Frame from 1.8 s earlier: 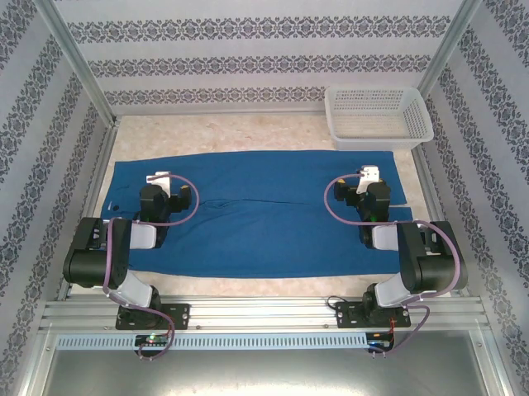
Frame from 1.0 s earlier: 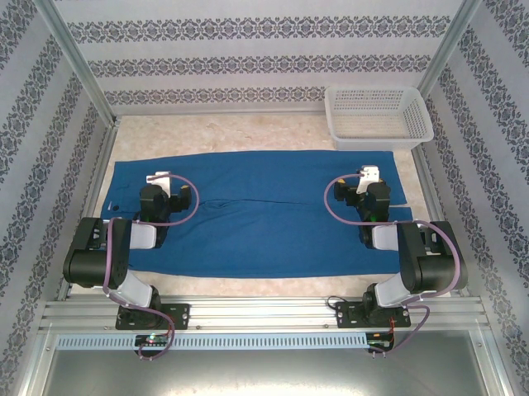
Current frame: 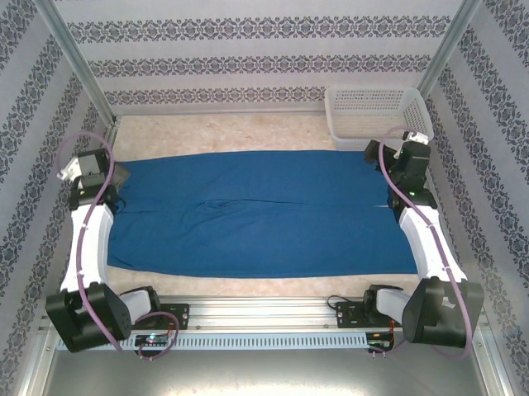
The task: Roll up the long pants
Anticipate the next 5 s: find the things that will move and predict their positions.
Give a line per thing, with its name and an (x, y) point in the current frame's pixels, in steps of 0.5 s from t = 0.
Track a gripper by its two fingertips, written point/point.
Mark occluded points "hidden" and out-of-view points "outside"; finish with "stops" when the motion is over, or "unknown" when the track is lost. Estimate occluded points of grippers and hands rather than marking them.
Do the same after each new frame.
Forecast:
blue long pants: (257, 215) (257, 215) (257, 215) (257, 215) (257, 215) (258, 214) (260, 210) (261, 198) (262, 186) (261, 179) (259, 178)
robot's left gripper: (94, 197)/(114, 171) (111, 289)/(116, 258) (103, 277)/(105, 248) (100, 270)/(103, 241) (100, 268)/(102, 238) (101, 266)/(102, 241) (103, 254)/(103, 253) (94, 225)/(94, 225) (100, 186)/(100, 185) (107, 164)/(107, 163) (110, 161)/(111, 156)
robot's right gripper: (375, 145)/(403, 158) (379, 166)/(403, 183) (394, 189)/(414, 211) (403, 224)/(411, 252) (397, 252)/(398, 277) (399, 269)/(399, 278) (413, 250)/(414, 250) (415, 203)/(415, 204) (414, 171)/(414, 172) (401, 149)/(402, 150) (395, 138)/(402, 146)

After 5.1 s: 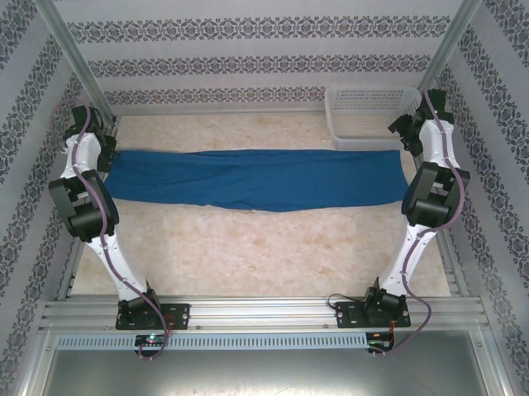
blue long pants: (259, 178) (259, 177) (259, 177) (259, 183) (259, 190) (259, 198) stops
robot's left gripper: (106, 166)/(109, 151) (123, 169)/(123, 169) (141, 185)/(141, 184) (136, 204)/(136, 204) (128, 218)/(135, 206) (124, 211)/(138, 185) (126, 211)/(140, 185) (127, 211)/(141, 186) (129, 212)/(142, 186) (129, 212)/(142, 186) (131, 207)/(142, 185)
robot's right gripper: (395, 132)/(410, 148) (379, 148)/(380, 149) (365, 175)/(366, 175) (359, 193)/(359, 194) (364, 205)/(381, 211) (392, 188)/(419, 198) (385, 193)/(410, 201) (374, 196)/(399, 204) (387, 190)/(412, 198) (393, 198)/(395, 199) (433, 183)/(434, 183)

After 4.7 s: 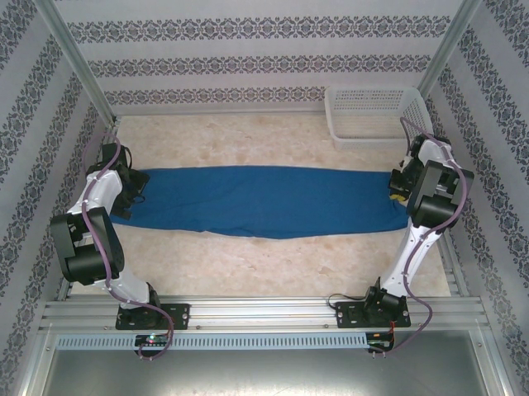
blue long pants: (261, 200) (255, 198) (249, 196) (242, 194) (243, 195) (244, 197) (244, 197) (239, 206) (223, 221) (217, 219) (218, 215)
robot's left gripper: (129, 211)/(142, 186) (129, 206)/(141, 179) (128, 206)/(141, 178) (126, 205)/(140, 178) (127, 204)/(141, 176) (172, 183)/(184, 165) (191, 198)/(191, 198) (199, 177)/(199, 177) (213, 161)/(213, 161) (171, 154)/(184, 141) (184, 196)/(184, 196)
robot's right gripper: (395, 199)/(396, 199) (445, 162)/(446, 163) (284, 145)/(285, 146) (209, 163)/(210, 163) (193, 174)/(204, 181) (227, 171)/(228, 171) (286, 178)/(287, 178) (278, 201)/(279, 201) (241, 239)/(242, 238) (235, 233)/(249, 224) (250, 219)/(250, 218)

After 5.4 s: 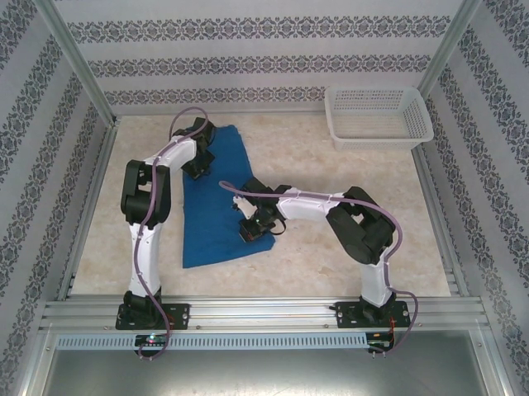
blue long pants: (223, 199) (223, 197) (223, 197) (223, 197) (223, 197) (223, 197) (223, 197) (225, 192) (227, 187) (230, 179) (232, 173)
robot's left gripper: (200, 172)/(200, 172) (208, 172)/(220, 161) (172, 208)/(192, 184) (171, 254)/(186, 227) (177, 253)/(199, 232) (175, 274)/(192, 247) (177, 273)/(191, 245) (177, 265)/(191, 237) (179, 245)/(191, 224) (185, 221)/(186, 220) (186, 209)/(187, 208)
robot's right gripper: (245, 239)/(246, 239) (228, 254)/(245, 239) (252, 256)/(265, 233) (250, 255)/(259, 231) (247, 254)/(258, 230) (249, 264)/(258, 241) (247, 265)/(253, 242) (240, 247)/(241, 246) (243, 237)/(243, 236) (245, 229)/(245, 228) (245, 219)/(248, 217)

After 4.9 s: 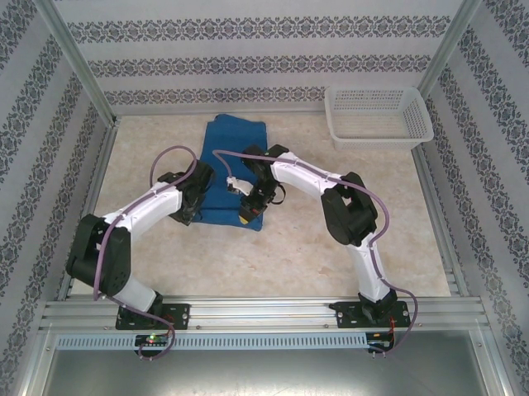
blue long pants: (232, 172) (229, 173) (230, 172) (230, 172) (230, 163) (231, 160) (233, 166) (237, 170) (241, 171) stops
robot's left gripper: (186, 212)/(187, 210) (185, 205)/(186, 204) (187, 203)/(188, 201) (188, 203)/(188, 202) (179, 208)/(196, 187) (174, 203)/(191, 179) (179, 216)/(195, 193) (190, 196)/(192, 193) (192, 188)/(193, 187) (193, 189)/(194, 187) (187, 199)/(203, 176)
robot's right gripper: (246, 221)/(247, 221) (240, 226)/(251, 206) (234, 243)/(240, 221) (229, 234)/(231, 214) (234, 209)/(235, 208) (232, 203)/(233, 202) (230, 206)/(231, 206) (231, 213)/(232, 213) (234, 219)/(251, 199) (238, 229)/(245, 204) (248, 216)/(249, 211)

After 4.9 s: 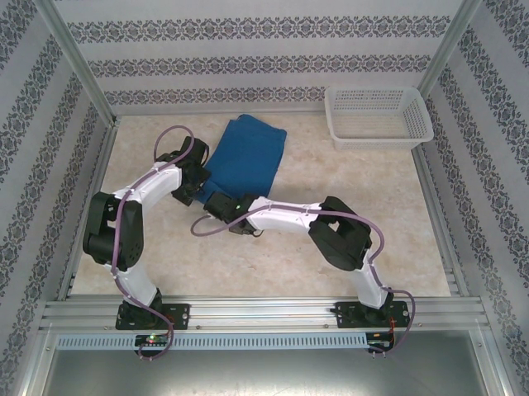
blue long pants: (241, 170) (243, 174) (244, 178) (246, 178) (246, 178) (245, 176) (244, 178) (243, 185) (245, 188) (250, 185) (249, 183)
robot's left gripper: (189, 197)/(201, 180) (186, 200)/(202, 176) (194, 200)/(203, 186) (200, 192)/(203, 189) (201, 193)/(203, 190) (200, 195)/(204, 188) (191, 191)/(207, 168) (192, 197)/(208, 174) (202, 198)/(210, 185) (208, 189)/(209, 187) (208, 190)/(209, 187)
robot's right gripper: (248, 215)/(249, 211) (245, 209)/(248, 207) (233, 224)/(236, 222) (240, 223)/(260, 203) (232, 231)/(240, 205) (241, 218)/(242, 214) (242, 219)/(245, 216) (227, 226)/(230, 224) (233, 228)/(237, 227) (243, 229)/(263, 209) (227, 234)/(239, 209)

